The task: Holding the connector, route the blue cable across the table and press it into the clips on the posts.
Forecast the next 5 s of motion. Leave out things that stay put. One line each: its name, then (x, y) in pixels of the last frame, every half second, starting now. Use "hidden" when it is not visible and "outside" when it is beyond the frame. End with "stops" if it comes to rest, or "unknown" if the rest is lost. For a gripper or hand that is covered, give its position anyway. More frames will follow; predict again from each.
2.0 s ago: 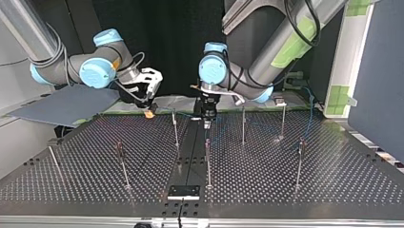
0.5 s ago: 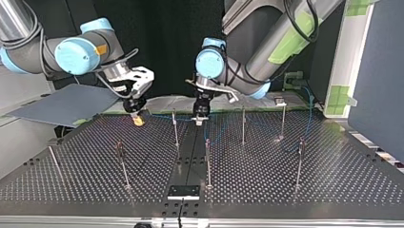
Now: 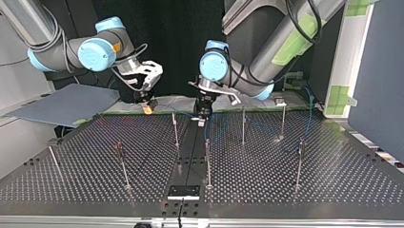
blue cable with connector: (243, 119) (244, 118) (244, 118) (243, 117) (242, 118) (237, 119) (234, 121) (229, 123) stops
robot's left gripper: (201, 125) (195, 119) (189, 113) (184, 115) (185, 120) (190, 130) (187, 127) (194, 136) (193, 134) (193, 125) (177, 114)
robot's right gripper: (152, 106) (153, 105) (151, 104) (152, 103) (145, 106) (135, 112) (132, 113) (124, 117) (120, 119) stops

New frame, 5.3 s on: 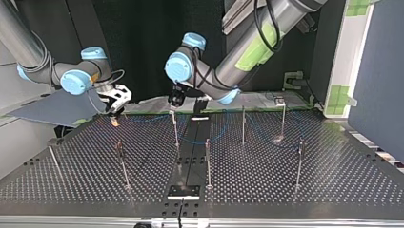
blue cable with connector: (227, 125) (226, 125) (226, 125) (226, 125) (226, 125) (226, 125) (226, 125) (225, 126) (224, 126) (222, 128) (219, 129)
robot's left gripper: (174, 109) (154, 107) (148, 102) (155, 108) (155, 119) (153, 122) (148, 126) (153, 123) (154, 125) (150, 131) (144, 146)
robot's right gripper: (120, 119) (119, 119) (113, 120) (114, 119) (117, 118) (117, 119) (116, 119) (111, 125) (104, 131) (95, 137) (89, 145)

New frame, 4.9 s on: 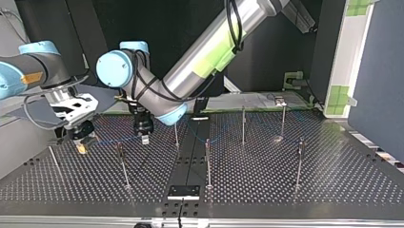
robot's left gripper: (146, 143) (144, 159) (147, 167) (139, 161) (140, 151) (131, 137) (122, 127) (144, 143) (147, 133) (150, 116) (162, 102)

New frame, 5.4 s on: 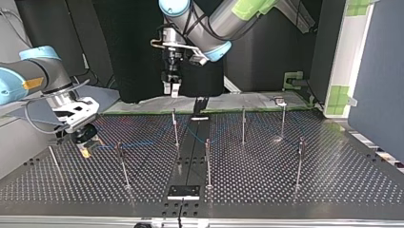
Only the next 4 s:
robot's left gripper: (172, 95) (182, 87) (194, 81) (218, 84) (241, 82) (241, 77) stops

